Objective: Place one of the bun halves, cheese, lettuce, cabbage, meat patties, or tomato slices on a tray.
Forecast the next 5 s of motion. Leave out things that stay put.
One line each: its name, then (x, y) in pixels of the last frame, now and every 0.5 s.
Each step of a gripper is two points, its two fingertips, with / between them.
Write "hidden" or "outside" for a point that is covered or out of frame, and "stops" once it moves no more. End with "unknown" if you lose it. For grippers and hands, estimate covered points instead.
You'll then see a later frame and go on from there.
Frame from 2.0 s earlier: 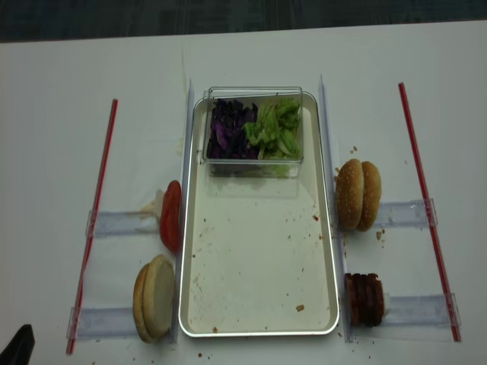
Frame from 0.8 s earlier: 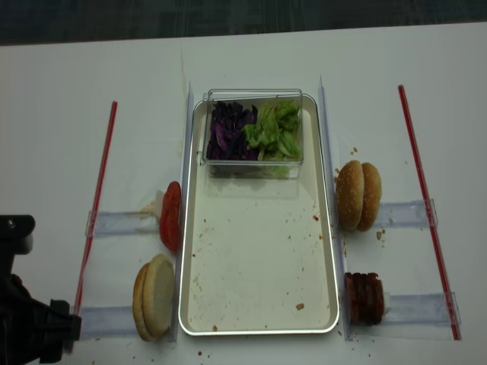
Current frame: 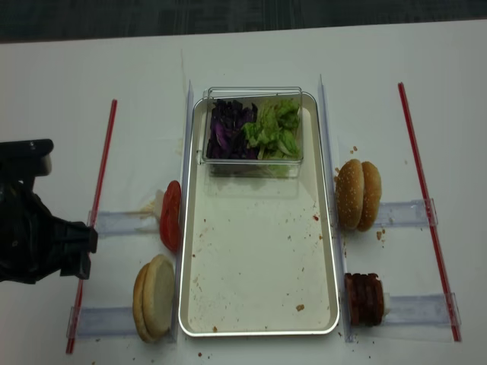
plain bottom bun half: (159, 297) (159, 297) (159, 297) (159, 297) (159, 296) (158, 294) (165, 271) (207, 241) (244, 220) (262, 226) (261, 244)
robot's left gripper: outside/(46, 268) (99, 270)/(145, 275) (139, 282)/(185, 285) (142, 294)/(186, 298) (141, 299)/(176, 302) (143, 298)/(154, 299) (146, 278)/(157, 279) (160, 245)/(170, 245) (272, 219)/(281, 219) (280, 236)/(288, 235) (272, 250)/(279, 249)

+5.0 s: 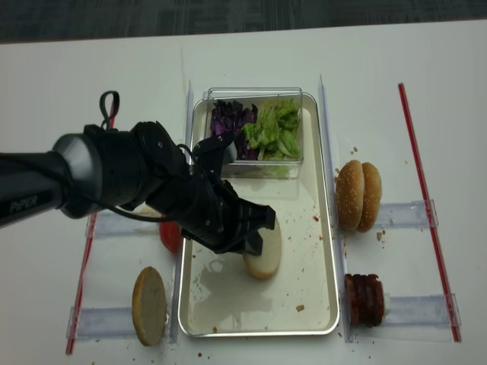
robot's left gripper: (272, 249)/(280, 249) (266, 245)/(274, 244) (244, 252)/(281, 248) (240, 250)/(286, 245) (250, 221)/(300, 218) (242, 204)/(296, 209) (120, 221)/(176, 237) (78, 213)/(137, 223) outside/(32, 218) outside/(32, 262) outside/(8, 320)

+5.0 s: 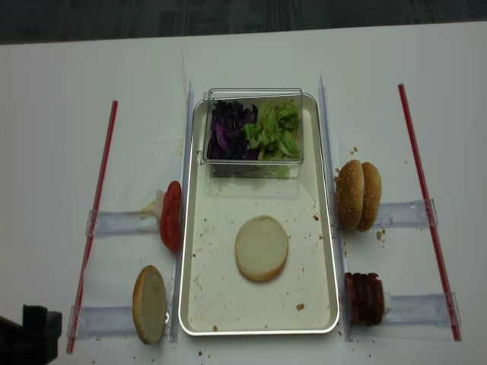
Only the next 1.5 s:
robot's left gripper: outside/(8, 325) outside/(1, 329) outside outside

